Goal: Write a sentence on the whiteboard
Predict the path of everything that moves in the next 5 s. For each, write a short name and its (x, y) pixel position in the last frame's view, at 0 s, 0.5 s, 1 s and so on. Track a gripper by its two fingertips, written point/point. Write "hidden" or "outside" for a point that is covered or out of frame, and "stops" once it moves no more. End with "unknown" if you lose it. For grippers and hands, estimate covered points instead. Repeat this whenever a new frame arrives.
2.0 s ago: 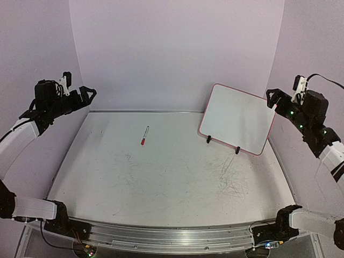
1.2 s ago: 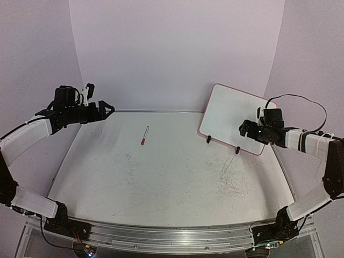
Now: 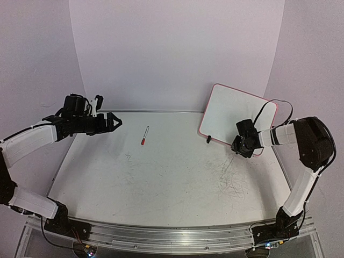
red-framed whiteboard: (238, 119) (238, 119) (236, 121) (226, 127) (211, 135) (194, 145) (198, 149) (200, 152) stops
white marker pen: (146, 134) (146, 134) (146, 134) (146, 134) (146, 134) (146, 134) (146, 134) (146, 134) (146, 134) (144, 134) (123, 124)
red marker cap: (143, 142) (143, 142) (143, 142) (143, 142) (143, 142) (143, 142) (143, 142) (143, 142) hidden (139, 144) (118, 139)
robot's left gripper: (106, 127)/(121, 123) (104, 128)/(119, 124) (102, 128)/(118, 124) (102, 130)/(118, 126) (100, 137)/(116, 132) (103, 142)/(119, 136) (114, 148)/(130, 143) (127, 141)/(141, 138) (139, 141)/(148, 142) (141, 139)/(142, 139) (120, 138)/(122, 138)
robot's right gripper: (235, 148)/(241, 151) (237, 150)/(239, 151) (236, 151)/(238, 151) (231, 159)/(233, 160) (221, 170)/(223, 170) (207, 178)/(210, 178) (212, 185)/(214, 185) (216, 182)/(225, 182) (210, 179)/(224, 180) (215, 168)/(230, 170) (214, 147)/(236, 148)

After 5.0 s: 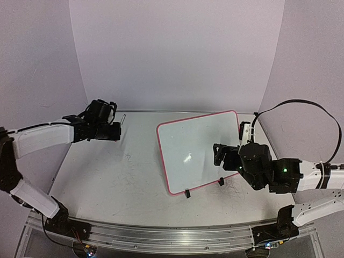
white marker pen: (121, 124) (135, 126) (151, 128) (166, 130) (170, 136) (173, 139) (177, 136) (178, 135) (177, 137) (195, 132) (213, 126)
red marker cap: (117, 139) (127, 141) (138, 143) (148, 146) (151, 151) (155, 151) (161, 147) (163, 146) (160, 149) (157, 142) (154, 133)
robot's left gripper: (117, 132)/(119, 133) (132, 99)/(132, 100) (153, 135)/(153, 136) (155, 139)/(156, 140) (158, 145)/(159, 146) (160, 149)/(161, 150) (158, 143)/(164, 154) (161, 148)/(164, 154) (161, 149)/(163, 154) (165, 151)/(165, 153) (161, 148)/(162, 149)
robot's right gripper: (215, 146)/(237, 148) (210, 135)/(232, 138) (192, 140)/(213, 140) (179, 140)/(196, 141) (173, 133)/(184, 137) (167, 136)/(171, 138) (176, 131)/(177, 132) (178, 130)/(178, 130) (175, 133)/(175, 133) (181, 132)/(181, 132) (224, 113)/(224, 113)

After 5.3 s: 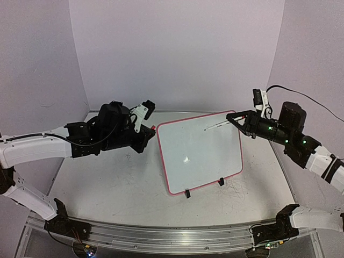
white marker pen: (224, 123) (231, 123) (231, 126) (231, 127) (225, 131) (194, 145) (179, 151) (172, 153) (169, 157) (168, 161) (169, 163)
red marker cap: (152, 129) hidden hidden hidden (130, 179) stops
robot's left gripper: (152, 133)/(154, 134) (129, 163)/(131, 163) (129, 177)/(131, 177) (126, 180)/(133, 179) (118, 160)/(133, 158) (162, 141)/(172, 145) (172, 158)/(174, 162) (166, 161)/(166, 162) (163, 164)/(164, 165) (163, 170)/(163, 171) (166, 169)/(166, 170)
robot's right gripper: (228, 116)/(228, 117) (236, 118)/(236, 118) (235, 121)/(235, 122) (235, 121)/(236, 121) (231, 123)/(231, 124) (192, 141)/(192, 141) (179, 143)/(179, 143) (175, 145)/(176, 146) (169, 154)/(170, 152) (168, 161)/(167, 160) (167, 163)/(167, 163)

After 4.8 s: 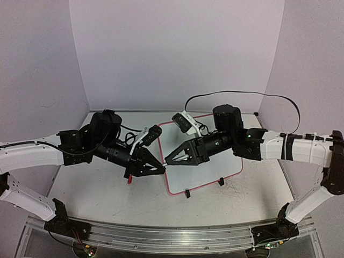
white marker pen: (168, 163) (170, 163) (173, 161) (180, 154) (176, 158) stops
robot's left gripper: (164, 170)/(164, 171) (166, 171)/(166, 172) (164, 164)/(166, 170) (165, 154)/(169, 163) (175, 162)/(176, 164) (175, 166)/(175, 167) (174, 166)/(175, 167) stops
robot's right gripper: (167, 162)/(167, 161) (167, 163)/(167, 163) (167, 161)/(167, 161) (176, 153)/(176, 152) (175, 157)/(175, 156) (175, 158)/(176, 157) (175, 162)/(175, 161) (174, 159)/(174, 158) (173, 158)/(174, 158) (174, 159)/(174, 158) (173, 162)/(173, 161)

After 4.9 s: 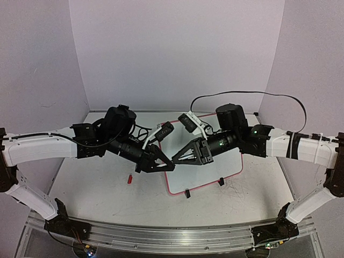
white marker pen: (175, 161) (176, 159) (208, 132) (226, 126) (227, 130) (214, 137) (200, 141) (188, 144) (183, 143) (179, 142) (178, 142)
robot's left gripper: (173, 167)/(174, 168) (171, 163)/(174, 170) (154, 142)/(167, 149) (139, 146)/(155, 144) (146, 147)/(160, 144) (153, 148)/(164, 146) (154, 142)/(162, 140) (157, 138)/(162, 137) (159, 138)/(161, 138) stops
robot's right gripper: (173, 161)/(174, 161) (173, 159)/(174, 159) (211, 128)/(212, 128) (224, 125)/(225, 125) (225, 129)/(227, 129) (211, 135)/(213, 134) (196, 144)/(197, 142) (184, 146)/(185, 145) (179, 143)/(181, 141) (176, 143)/(177, 142) (175, 142)/(177, 141)

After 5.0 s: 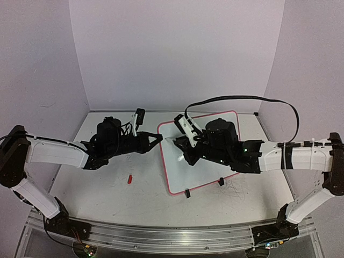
white marker pen: (178, 142) (178, 142) (178, 147) (179, 152) (181, 145) (180, 146) (179, 144) (180, 144) (180, 144) stops
robot's right gripper: (175, 142)/(177, 141) (176, 143)/(177, 141) (176, 146)/(177, 144) (176, 155)/(177, 154) (178, 146)/(179, 144) (177, 146)/(179, 145) (176, 143)/(177, 142) (176, 144)/(178, 143) (178, 142)/(179, 141) (179, 144)/(180, 143) (178, 146)/(179, 145)

